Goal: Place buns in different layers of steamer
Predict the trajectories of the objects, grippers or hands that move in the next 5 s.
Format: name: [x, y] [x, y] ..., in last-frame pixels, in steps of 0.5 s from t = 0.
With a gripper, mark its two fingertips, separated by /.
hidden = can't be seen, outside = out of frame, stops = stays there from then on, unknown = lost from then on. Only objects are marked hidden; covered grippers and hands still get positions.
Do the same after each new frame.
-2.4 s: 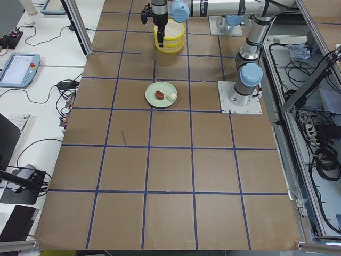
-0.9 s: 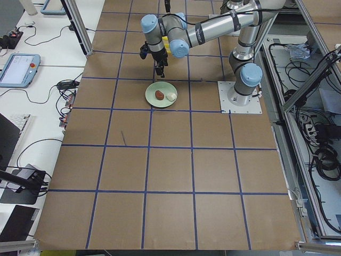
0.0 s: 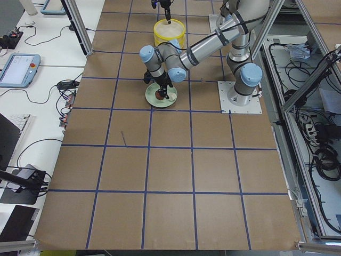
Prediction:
white bun: [171, 97] [171, 97] [171, 97] [171, 94] [169, 89] [164, 74] [164, 56] [166, 37] [166, 38] [167, 40] hidden
yellow steamer layer: [169, 32] [169, 32] [169, 30] [168, 27] [167, 22] [168, 12] [170, 6] [172, 2] [172, 3] [172, 4] [171, 10]
robot's left gripper: [169, 98]/[172, 88] [170, 100]/[173, 91] [172, 98]/[174, 92] [174, 95]/[174, 95] [171, 90]/[171, 89] [164, 68]/[164, 67] [164, 43]/[164, 43] [168, 36]/[167, 35] [169, 39]/[168, 35] [168, 41]/[166, 31] [158, 56]/[157, 47]
robot's right gripper: [171, 25]/[171, 20] [171, 24]/[171, 22] [170, 22]/[170, 22] [170, 21]/[170, 21] [168, 15]/[168, 15] [169, 2]/[169, 2] outside outside outside outside outside

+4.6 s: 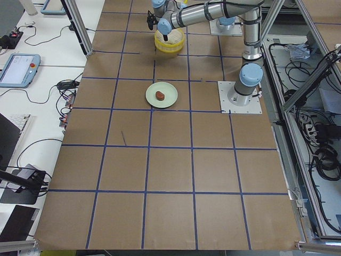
brown bun: [160, 95] [160, 95] [160, 95] [160, 95] [161, 95] [163, 94] [164, 84] [164, 74] [165, 65] [165, 58] [166, 51]
yellow steamer layer: [172, 4] [171, 11] [170, 18] [169, 25] [170, 27] [170, 28] [170, 30] stops
robot's left gripper: [167, 41]/[166, 32] [156, 59]/[156, 49] [150, 78]/[152, 69] [154, 94]/[157, 84] [159, 100]/[161, 91] [161, 95]/[161, 93] [163, 89]/[163, 87] [162, 83]/[163, 82] [162, 66]/[162, 64] [163, 57]/[163, 55] [163, 56]/[163, 54]
robot's right gripper: outside outside [171, 9]/[171, 8] [172, 17]/[172, 16] [172, 18]/[172, 17] [173, 20]/[173, 19] [171, 20]/[171, 20] stops

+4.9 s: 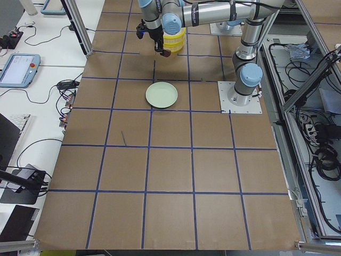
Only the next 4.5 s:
brown bun: [166, 53] [166, 46] [166, 40] [167, 34] [166, 34] [166, 34] stops
robot's left gripper: [163, 56]/[163, 54] [163, 55]/[163, 54] [163, 49]/[163, 47] [165, 32]/[165, 30] [167, 33]/[167, 28] [164, 38]/[163, 28] [159, 39]/[160, 29] [156, 44]/[158, 34] [156, 45]/[158, 35] [159, 47]/[161, 36]
robot's right gripper: [172, 23]/[172, 22] [171, 23]/[171, 22] [169, 14]/[169, 8] [167, 4]/outside [168, 1]/outside outside outside outside outside outside

